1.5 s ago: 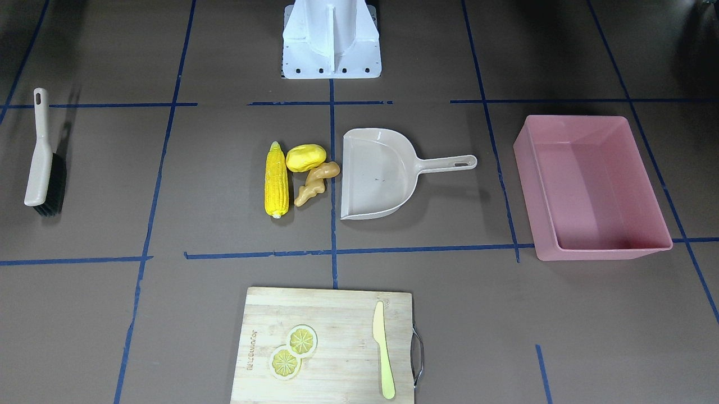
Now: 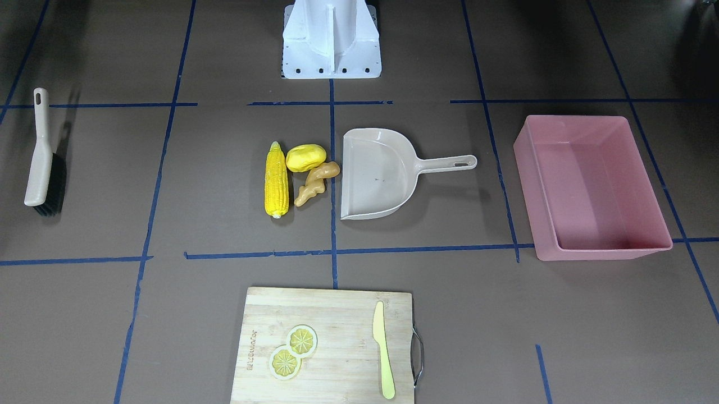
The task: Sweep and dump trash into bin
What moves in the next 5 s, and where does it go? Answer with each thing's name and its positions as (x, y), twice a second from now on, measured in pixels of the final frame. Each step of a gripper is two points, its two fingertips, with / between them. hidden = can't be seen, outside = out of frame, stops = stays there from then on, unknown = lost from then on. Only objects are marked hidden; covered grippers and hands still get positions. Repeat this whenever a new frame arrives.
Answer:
robot's left gripper: outside outside outside outside outside outside outside/(682, 177) (614, 209)/(578, 169) (493, 185)/(475, 144) (442, 172)/(434, 134) (432, 173)/(428, 138)
robot's right gripper: outside (11, 148)/outside (65, 138)/(24, 143) (75, 135)/(37, 140) (66, 140)/(52, 141) (69, 138)/(58, 140) (76, 144)/(65, 146) stops

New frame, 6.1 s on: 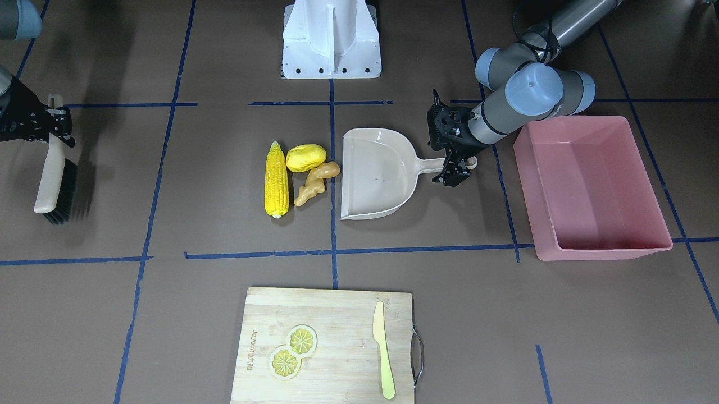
white brush with black bristles: (55, 173) (54, 173) (54, 173) (53, 172) (53, 172) (60, 171) (73, 170) (88, 168) (144, 163) (198, 158) (231, 157)
robot's left gripper: (433, 181)/(429, 149) (425, 173)/(424, 158) (429, 176)/(427, 163) (443, 178)/(440, 165) (434, 166)/(432, 153) (426, 166)/(425, 154) (423, 167)/(421, 155) stops
robot's right gripper: (76, 146)/(65, 148) (75, 146)/(65, 148) (75, 146)/(64, 148) (75, 146)/(64, 148) (74, 145)/(64, 147) (74, 145)/(64, 147) (78, 145)/(68, 147) (108, 142)/(98, 144) (154, 140)/(144, 142) (216, 132)/(207, 134) (260, 132)/(252, 134)

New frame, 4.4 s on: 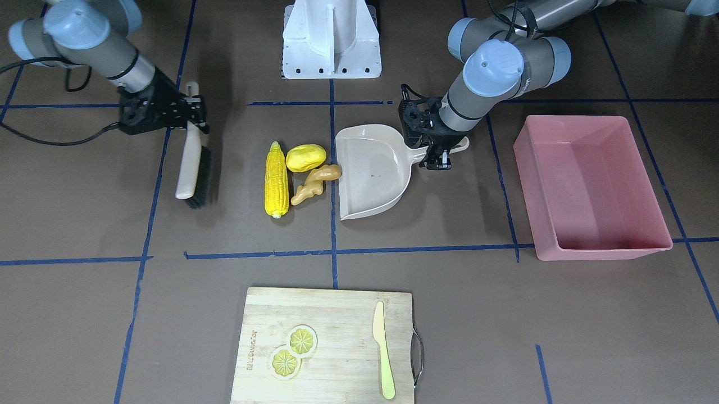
white brush with black bristles: (193, 158) (227, 157) (260, 156) (292, 154) (315, 149) (330, 148) (336, 148) (339, 147) (343, 147) (337, 146) (332, 144)
yellow corn cob: (276, 181) (288, 181) (300, 182) (314, 183) (334, 185) (349, 182) (355, 182) (358, 183) (362, 183) (359, 182) (356, 182)
yellow lemon-like toy: (306, 157) (315, 153) (324, 149) (336, 147) (358, 149) (375, 148) (381, 148) stops
tan ginger root: (315, 183) (321, 185) (328, 187) (340, 190) (370, 193) (378, 188) (383, 186) stops
robot's right gripper: (208, 134)/(199, 136) (255, 132)/(246, 134) (284, 130)/(275, 133) (308, 134)/(300, 136) (330, 127)/(320, 129) (344, 125)/(335, 127) (354, 127)/(344, 130) (355, 129)/(346, 132) (352, 128)/(343, 132) (344, 125)/(335, 128) (338, 123)/(328, 125)

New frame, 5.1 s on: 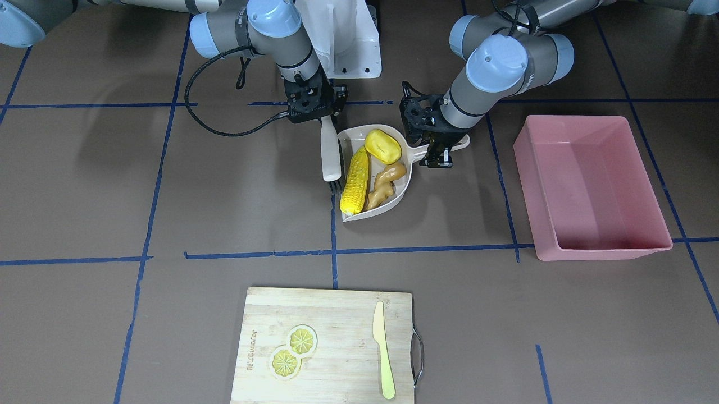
white brush with black bristles: (330, 144) (323, 144) (313, 136) (305, 138) (293, 143) (278, 148) (270, 153) (263, 157) stops
white dustpan: (379, 168) (379, 168) (379, 168) (378, 169) (382, 168) (407, 167) (472, 174) (537, 181) (593, 189) (647, 197) (652, 209)
yellow corn cob: (355, 182) (351, 183) (351, 183) (350, 183) (355, 181) (385, 181) (453, 189) (521, 197) (584, 206) (645, 214) (643, 224)
yellow lemon-like toy: (383, 146) (382, 146) (383, 147) (382, 147) (386, 144) (412, 140) (474, 145) (536, 149) (591, 158) (644, 168) (650, 182)
tan ginger root: (385, 185) (385, 185) (386, 185) (386, 185) (391, 184) (419, 185) (485, 193) (551, 201) (612, 208) (671, 215) (675, 227)
robot's left gripper: (422, 165)/(419, 153) (421, 165)/(419, 153) (423, 165)/(420, 153) (422, 167)/(419, 155) (426, 165)/(423, 152) (448, 163)/(445, 150) (506, 168)/(500, 152) (584, 173)/(577, 157) (667, 181)/(660, 165) (708, 186)/(698, 171) (711, 203)/(700, 189)
robot's right gripper: (336, 123)/(326, 125) (331, 124)/(322, 126) (321, 115)/(311, 117) (309, 119)/(298, 121) (292, 123)/(282, 125) (283, 127)/(273, 129) (273, 132)/(262, 133) stops

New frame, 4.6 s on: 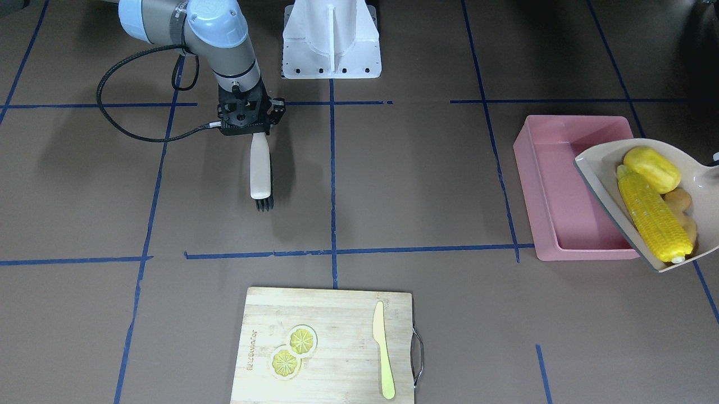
white dustpan: (655, 199) (651, 211) (655, 215) (662, 217) (669, 219) (673, 216) (678, 214) (682, 212) (688, 212) (694, 210) (699, 208)
yellow corn cob: (654, 215) (641, 226) (639, 229) (602, 221) (559, 210) (557, 212) stops
yellow lemon-like toy: (652, 169) (650, 185) (653, 189) (656, 190) (658, 189) (659, 186) (660, 182) (661, 179) (662, 181) (636, 197) (609, 214)
tan ginger root: (680, 215) (675, 229) (676, 234) (666, 227) (651, 218) (621, 211) (591, 205) (563, 199) stops
robot's left gripper: (710, 189)/(699, 174) (712, 205)/(701, 191) (718, 209)/(708, 195) outside outside outside outside outside outside outside outside

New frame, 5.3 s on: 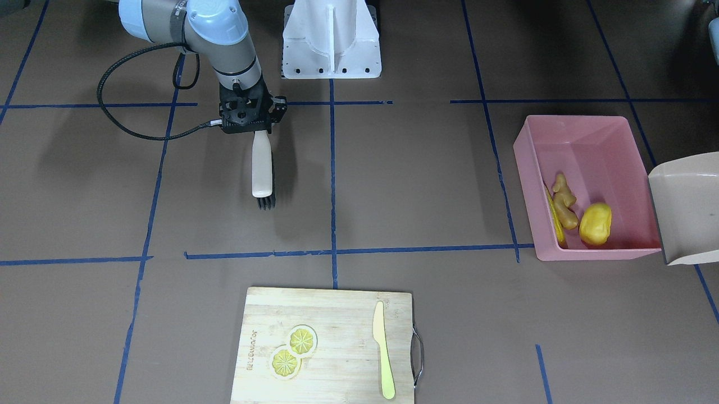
white brush with black bristles: (263, 158) (263, 158) (263, 158) (264, 158) (265, 157) (265, 157) (265, 156) (265, 156) (264, 157) (248, 162) (212, 174)
white dustpan: (702, 206) (682, 206) (663, 205) (588, 197) (504, 188) (459, 180) (415, 172) (374, 165) stops
robot's left gripper: outside outside outside (688, 184)/(677, 168) (540, 172)/(533, 157) (455, 160)/(451, 147) (424, 163)/(422, 151) (415, 168)/(413, 155) (427, 181)/(419, 147) (500, 175)/(481, 138) (660, 195)/(616, 161)
robot's right gripper: (272, 133)/(262, 134) (273, 132)/(262, 134) (273, 133)/(262, 134) (272, 133)/(262, 134) (275, 131)/(264, 133) (276, 130)/(265, 131) (275, 130)/(264, 131) (275, 130)/(265, 131) (276, 129)/(265, 130) (269, 132)/(258, 133) (239, 142)/(228, 143)

